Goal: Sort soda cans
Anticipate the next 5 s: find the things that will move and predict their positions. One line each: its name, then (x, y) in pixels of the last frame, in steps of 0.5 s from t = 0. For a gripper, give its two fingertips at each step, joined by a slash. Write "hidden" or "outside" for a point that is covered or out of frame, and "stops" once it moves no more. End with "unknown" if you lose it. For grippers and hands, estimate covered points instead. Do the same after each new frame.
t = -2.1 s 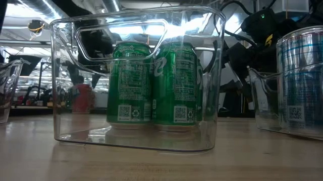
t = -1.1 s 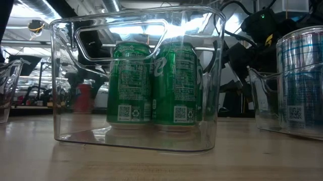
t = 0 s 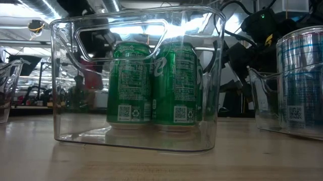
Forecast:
red soda can: (92, 74) (94, 54) (63, 34) (23, 17) (1, 12) hidden hidden hidden hidden hidden hidden
robot's left gripper: (87, 76)/(99, 75) (95, 56)/(105, 48) (66, 40)/(76, 26) (22, 19)/outside outside outside outside outside outside outside outside

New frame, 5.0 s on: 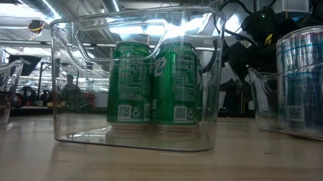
robot's left gripper: outside outside (40, 6)/outside (92, 22)/(83, 3) (115, 33)/(110, 20) (116, 50)/(116, 42) (112, 59)/(110, 50) (108, 60)/(106, 51) (108, 59)/(106, 50) (108, 59)/(105, 50) (107, 61)/(104, 51)
robot's right gripper: (207, 88)/(201, 72) (208, 90)/(201, 74) (208, 89)/(202, 73) (205, 86)/(199, 69) (203, 83)/(198, 67) (207, 80)/(204, 66) (223, 73)/(221, 58) (232, 73)/(231, 59) (237, 71)/(235, 56) (242, 68)/(239, 52) (248, 70)/(244, 54)

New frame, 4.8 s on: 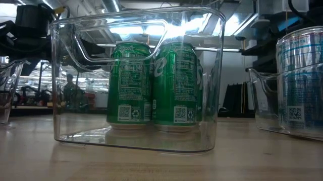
robot's left gripper: (108, 60)/(105, 51) (104, 61)/(101, 51) (96, 57)/(92, 47) (91, 55)/(86, 44) stops

